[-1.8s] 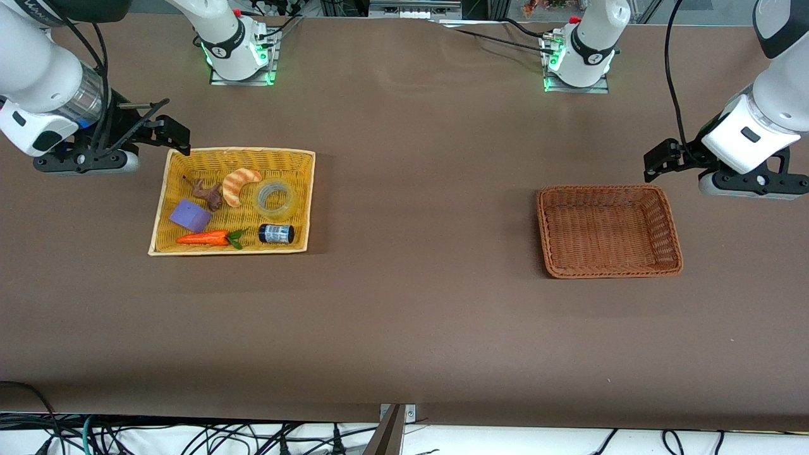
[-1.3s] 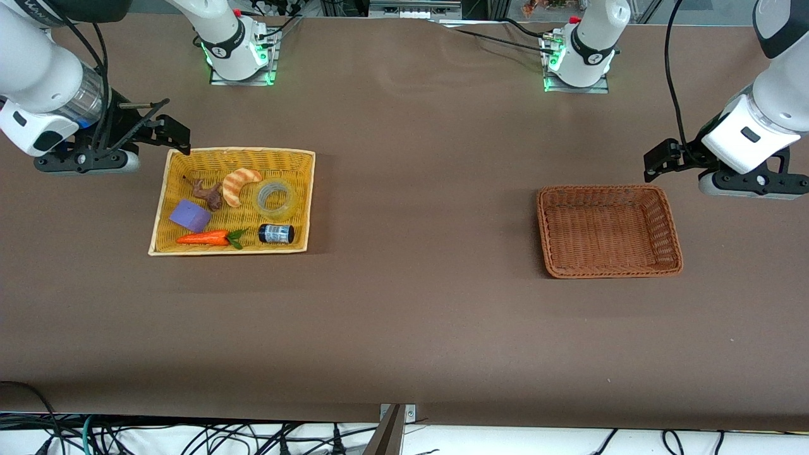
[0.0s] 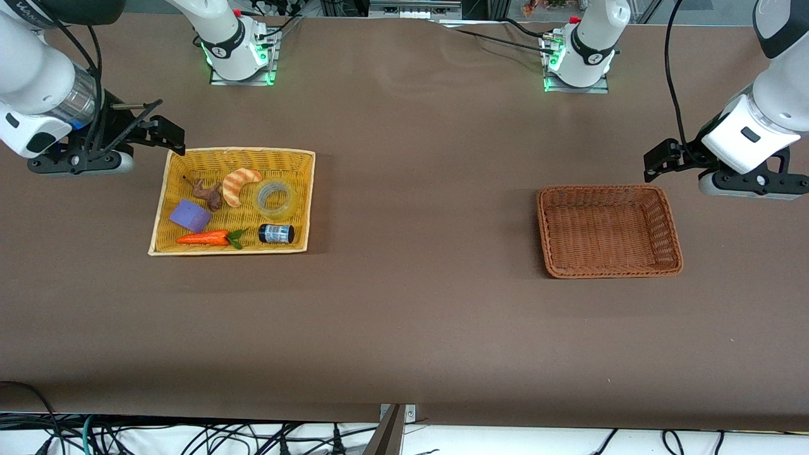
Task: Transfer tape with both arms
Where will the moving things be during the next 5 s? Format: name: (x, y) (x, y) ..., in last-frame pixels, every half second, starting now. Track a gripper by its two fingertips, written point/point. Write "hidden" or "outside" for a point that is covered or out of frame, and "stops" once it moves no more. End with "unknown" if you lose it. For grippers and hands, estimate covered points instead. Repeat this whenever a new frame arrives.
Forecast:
yellow tape roll: (274, 198) (274, 198) (274, 198) (274, 198) (274, 198) (274, 198) (274, 198) (278, 199) (307, 191) (388, 185) (417, 191)
robot's right gripper: (134, 154)/(181, 151) (135, 154)/(182, 151) (158, 173)/(201, 170) (210, 201)/(246, 198) (231, 210)/(264, 207) (237, 206)/(269, 203) (244, 202)/(266, 200) (258, 200)/(265, 199) (260, 191)/(269, 190) (370, 178)/(378, 179) (409, 184)/(416, 185)

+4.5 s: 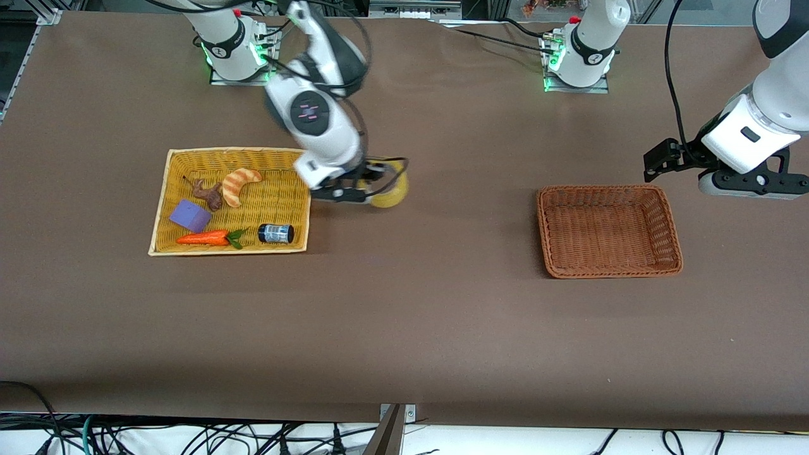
yellow tape roll: (386, 185) (415, 191) (431, 195) (431, 195) (431, 195) (431, 195) (431, 195) (431, 195) (432, 197) (452, 206) (529, 222)
robot's left gripper: (648, 177)/(697, 180) (647, 177)/(697, 180) (644, 176)/(694, 180) (639, 175)/(688, 179) (612, 180)/(658, 185) (514, 188)/(554, 196) (452, 195)/(485, 207) (434, 195)/(464, 208) (438, 200)/(455, 209) (451, 207)/(459, 210) (557, 229)/(565, 232)
robot's right gripper: (362, 179)/(370, 179) (409, 183)/(416, 185) (410, 187)/(418, 189) (384, 186)/(414, 195) (231, 178)/(274, 181) (130, 172)/(176, 168) stops

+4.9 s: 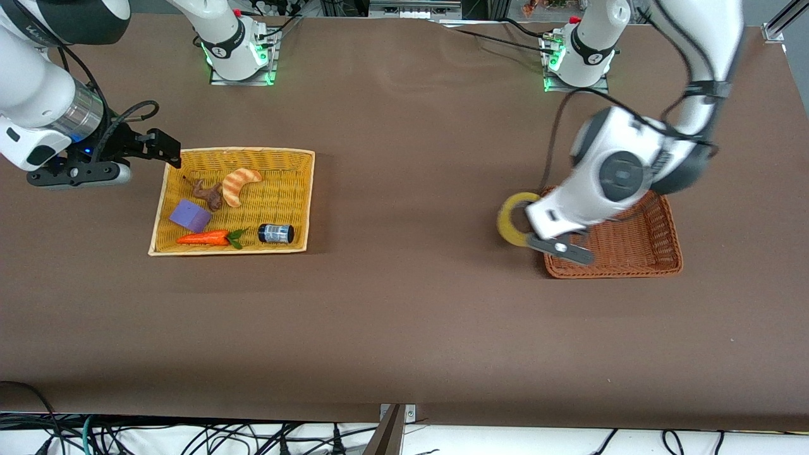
yellow tape roll: (521, 220) (585, 236) stops
robot's left gripper: (542, 225)/(550, 228) (609, 241)/(618, 244) (593, 246)/(613, 254) (617, 227)/(659, 241) (670, 197)/(726, 207) (661, 190)/(711, 194) (662, 170)/(712, 173) stops
robot's right gripper: (131, 168)/(177, 164) (139, 173)/(184, 169) (175, 178)/(218, 171) (175, 182)/(218, 175) (159, 180)/(205, 173) (132, 151)/(181, 145) (107, 140)/(157, 134) (105, 136)/(155, 131) (104, 137)/(154, 131) (104, 137)/(155, 132) (117, 157)/(165, 151)

